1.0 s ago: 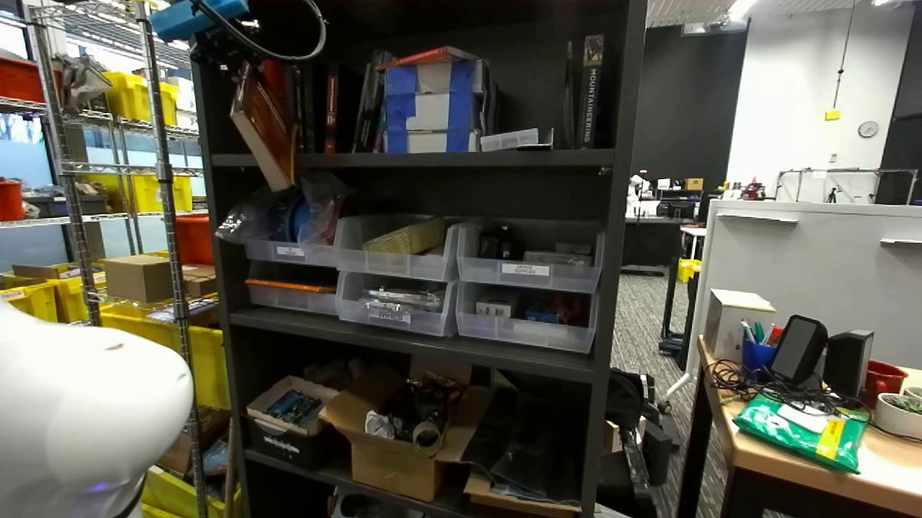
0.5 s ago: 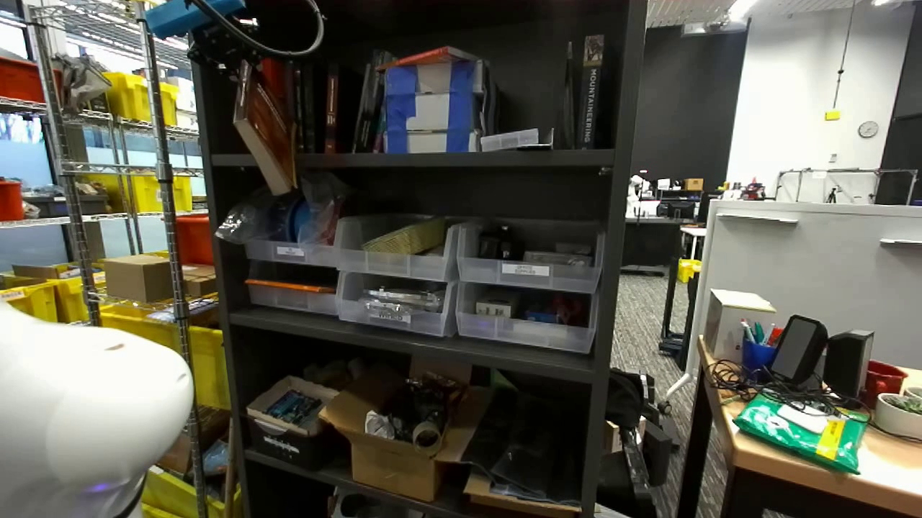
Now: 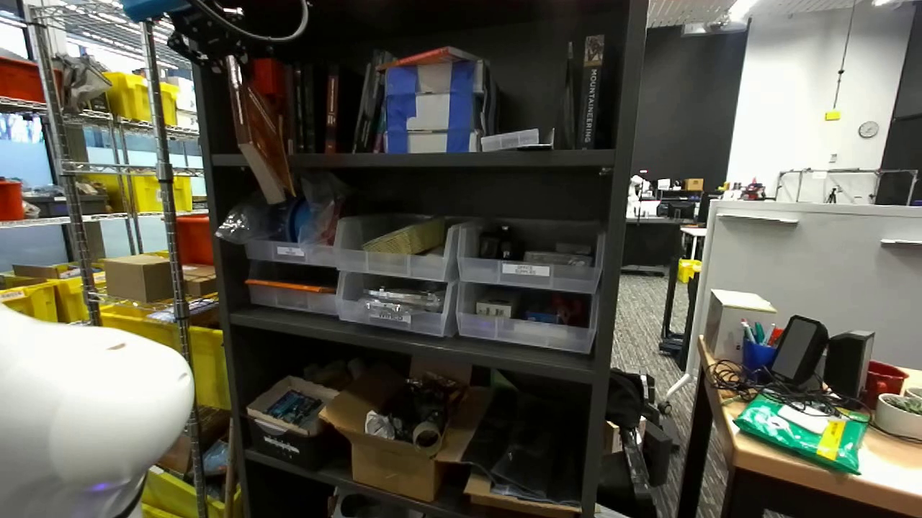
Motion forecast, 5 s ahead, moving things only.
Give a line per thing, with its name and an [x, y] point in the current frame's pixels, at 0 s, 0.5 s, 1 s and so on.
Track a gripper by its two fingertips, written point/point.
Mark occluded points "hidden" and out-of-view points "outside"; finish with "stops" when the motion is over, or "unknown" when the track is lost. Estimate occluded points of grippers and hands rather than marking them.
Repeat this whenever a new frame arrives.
brown book with orange spine: [261, 131] [270, 122] [278, 112] [290, 101] [314, 80] [340, 70] [360, 65] [372, 63] [369, 69] [370, 90] [394, 75]
gripper: [251, 76]/[237, 82] [239, 55]/[224, 61] [255, 47]/[240, 54] [277, 37]/[264, 46] [298, 11]/[285, 21] outside/[319, 0] outside outside outside [367, 18]/[355, 29] [389, 4]/[376, 16]

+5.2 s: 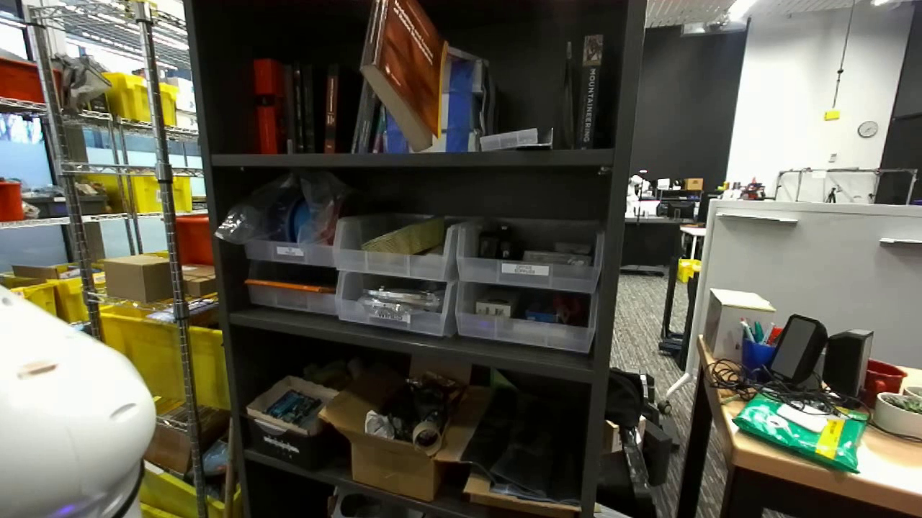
brown book with orange spine: [405, 68] [421, 56] [437, 45] [454, 35] [474, 35] [492, 45] [483, 90] [478, 103] stops
gripper: outside outside outside outside outside outside outside outside outside outside/[398, 18] [394, 7]/[352, 28]

